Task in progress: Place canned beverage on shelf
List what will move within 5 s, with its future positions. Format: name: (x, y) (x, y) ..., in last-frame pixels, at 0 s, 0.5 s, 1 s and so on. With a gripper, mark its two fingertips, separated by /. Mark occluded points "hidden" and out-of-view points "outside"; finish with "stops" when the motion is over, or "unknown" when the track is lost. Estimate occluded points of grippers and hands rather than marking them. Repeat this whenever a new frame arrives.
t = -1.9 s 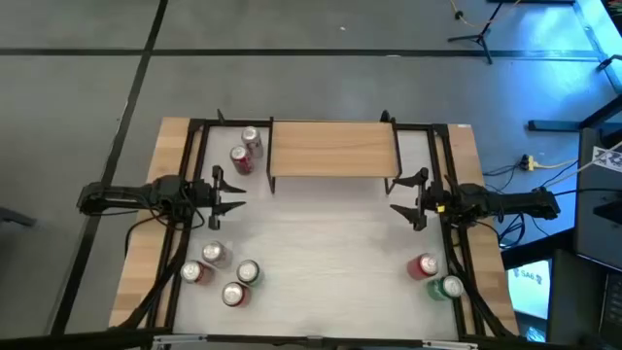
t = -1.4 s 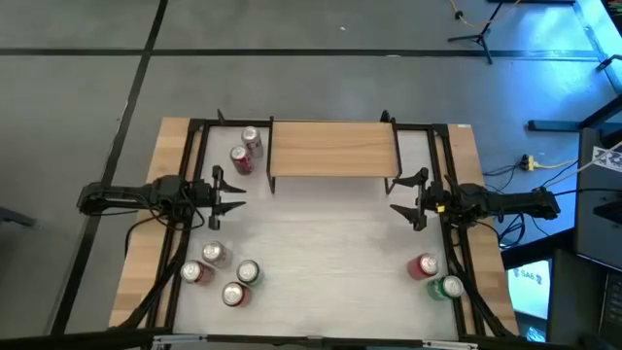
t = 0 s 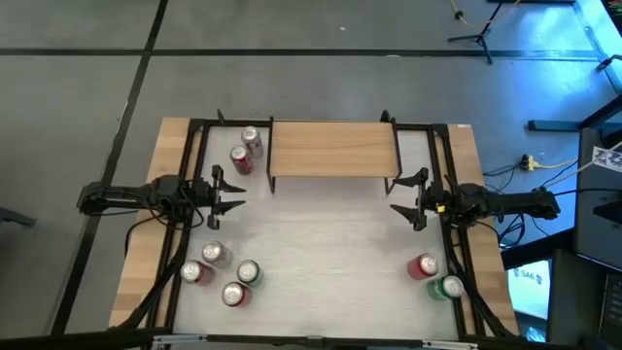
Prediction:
robot's left gripper: (246, 192)/(246, 202) (246, 192)/(246, 202) (245, 182)/(247, 191) (241, 168)/(243, 174) (241, 168)/(244, 173) (244, 171)/(249, 177) (244, 166)/(245, 172) (244, 167)/(245, 174) (241, 159)/(243, 171) (228, 145)/(230, 151) (223, 119)/(235, 126)

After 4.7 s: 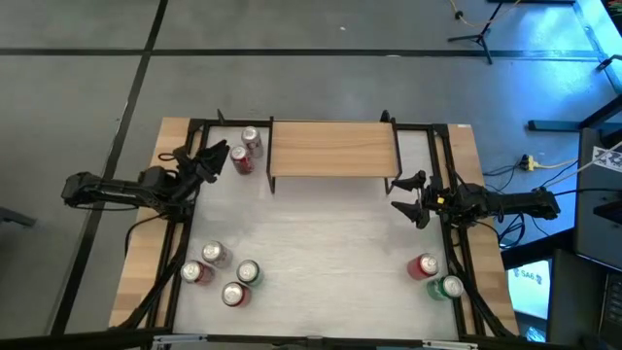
silver soda can: (253, 142) (253, 142) (253, 142) (253, 142) (253, 142) (253, 142) (253, 142) (252, 141) (251, 138) (247, 131) (241, 120)
robot's left gripper: (227, 140)/(231, 146) (224, 107)/(241, 114) (236, 97)/(256, 102) (235, 104)/(254, 112) (244, 121)/(260, 133) (244, 129)/(260, 141) (245, 133)/(261, 145) (247, 135)/(258, 144) (244, 133)/(255, 142) (237, 122)/(249, 131) (226, 113)/(239, 122)

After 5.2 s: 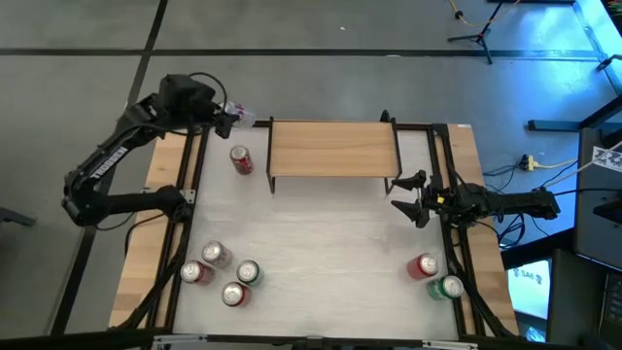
silver soda can: (238, 115) (256, 103) (278, 119) (295, 134) (286, 119) (281, 121) (285, 122) stops
robot's left gripper: (224, 107)/(237, 115) (239, 92)/(250, 102) (280, 113)/(290, 125) (285, 123)/(294, 136) (277, 106)/(286, 120) (272, 109)/(281, 122) (277, 111)/(285, 124) (278, 114)/(286, 127) stops

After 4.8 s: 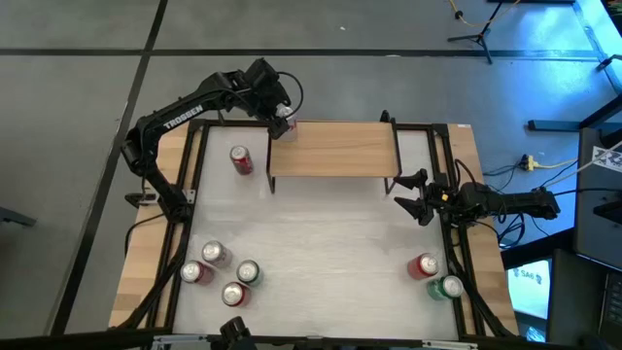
robot's left gripper: (279, 114)/(289, 129) (278, 112)/(288, 128) (276, 109)/(286, 125) (262, 105)/(272, 123) (233, 119)/(247, 135) (231, 143)/(244, 156) (230, 145)/(247, 155) (233, 152)/(250, 160) (237, 149)/(254, 157) stops

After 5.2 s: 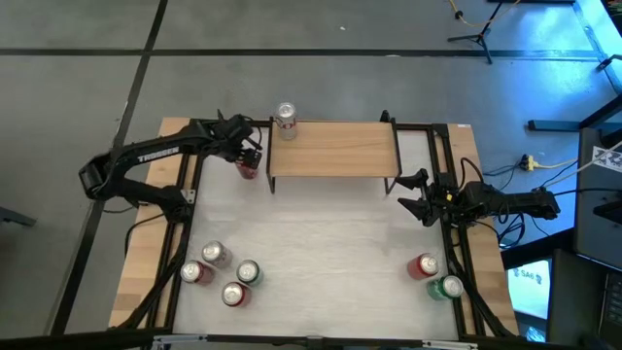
dark red soda can: (245, 163) (249, 174) (261, 196) (295, 210) (316, 210) (325, 205) (317, 205) hidden hidden hidden hidden
robot's left gripper: (238, 153)/(252, 159) (241, 162)/(252, 170) (258, 183)/(264, 195) (291, 198)/(294, 211) (317, 195)/(319, 212) (325, 190)/(327, 207) (312, 194)/(314, 211) (314, 206)/(314, 223) stops

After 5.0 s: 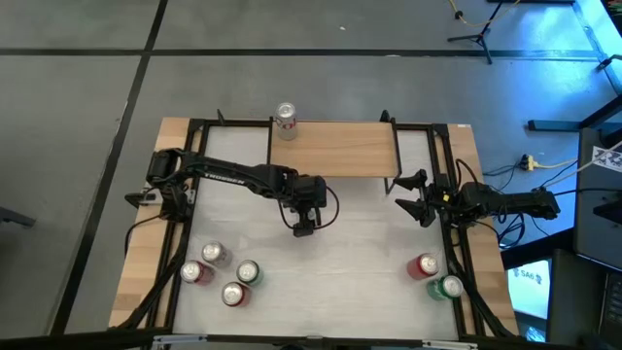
robot's left gripper: (314, 202)/(315, 225) (314, 195)/(317, 219) (307, 173)/(312, 200) (277, 165)/(284, 193) (269, 174)/(275, 200) stops
robot's right gripper: (395, 200)/(393, 181) (403, 197)/(397, 178) (407, 193)/(402, 169) (360, 198)/(361, 172) (320, 219)/(320, 192) (311, 227)/(309, 201) (308, 225)/(307, 201) (309, 228)/(307, 204) (310, 233)/(308, 209) stops

